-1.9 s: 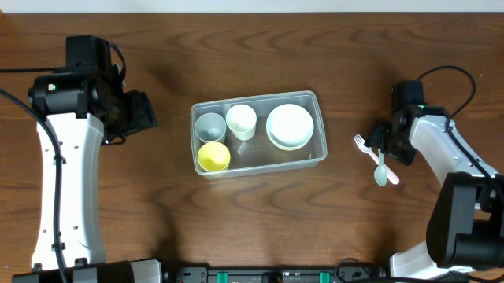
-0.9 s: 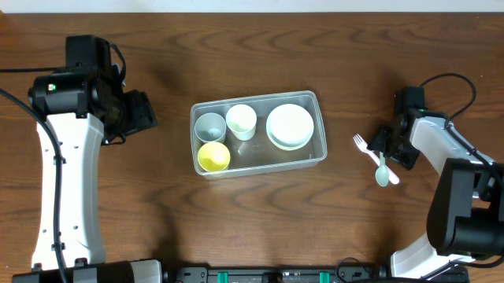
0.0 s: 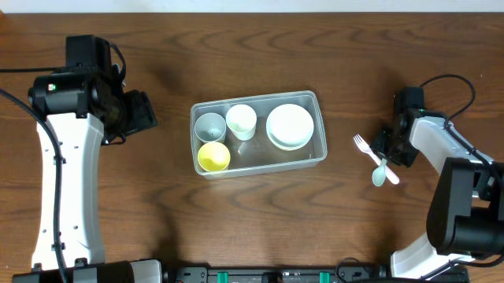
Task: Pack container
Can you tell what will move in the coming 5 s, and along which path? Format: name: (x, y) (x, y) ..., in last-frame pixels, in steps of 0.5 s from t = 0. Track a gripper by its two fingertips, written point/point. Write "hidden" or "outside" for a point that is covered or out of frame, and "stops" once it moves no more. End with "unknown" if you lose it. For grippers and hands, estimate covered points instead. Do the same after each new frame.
mint green spoon: (386, 157) (387, 156) hidden hidden (274, 140) (274, 158) stops
robot's right gripper: (382, 153)/(388, 156) (384, 153)/(387, 154) (385, 137)/(388, 138) (302, 90)/(305, 87) (263, 140)/(263, 136) (267, 162)/(267, 140) (301, 113)/(317, 81) (355, 140)/(377, 118) (354, 160)/(370, 139) (361, 171)/(379, 152) (364, 167)/(378, 154)

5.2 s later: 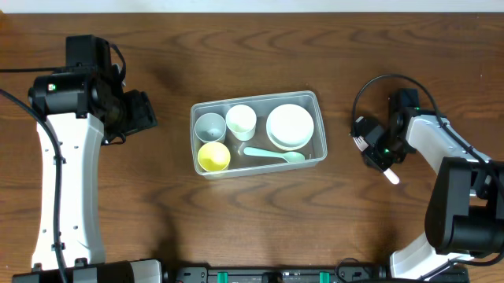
mint green spoon: (274, 155) (274, 155) (274, 155) (274, 155) (274, 155) (274, 157) (274, 158) (277, 161) (280, 165) stops
pale pink fork: (376, 159) (373, 161) (363, 138) (312, 116) (291, 141) (283, 152) (280, 150) (282, 153) (285, 157) stops
clear plastic container: (258, 134) (258, 134) (258, 134) (258, 134) (258, 134) (258, 134) (258, 134) (262, 137) (267, 140) stops
white cup: (241, 122) (241, 122) (241, 122) (241, 122) (241, 122) (241, 122) (241, 122) (245, 124) (250, 126) stops
stacked white bowls: (290, 127) (290, 127) (290, 127) (290, 127) (290, 127) (290, 127) (290, 127) (294, 130) (299, 134) (299, 136) (297, 132)
robot's right gripper: (368, 164)/(375, 157) (370, 161)/(371, 160) (361, 143)/(362, 142) (308, 105)/(309, 103) (274, 148)/(274, 145) (273, 152)/(273, 142) (303, 118)/(303, 118) (316, 142)/(316, 142) (320, 164)/(320, 164) (315, 173)/(315, 173) (303, 116)/(303, 116)

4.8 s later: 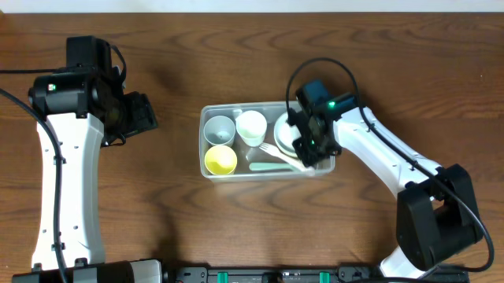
robot's left gripper: (120, 131)/(151, 120) (126, 110)/(157, 104) (134, 89)/(166, 86) (123, 98)/(168, 94) (123, 153)/(171, 151) (124, 187)/(171, 185) stops
robot's right gripper: (308, 156)/(308, 156) (326, 73)/(343, 70) (385, 53)/(427, 62) (400, 67)/(446, 79) (392, 140)/(437, 155) (384, 173)/(426, 187) (381, 173)/(422, 186) (375, 165)/(419, 168) (359, 158)/(407, 147) (361, 160)/(405, 154) (362, 159)/(406, 155)

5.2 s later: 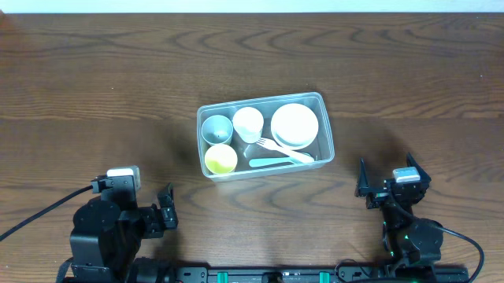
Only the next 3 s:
robot's left gripper: (124, 187)/(171, 185) (124, 192)/(171, 190) (133, 171)/(175, 169) (135, 158)/(178, 159) stops

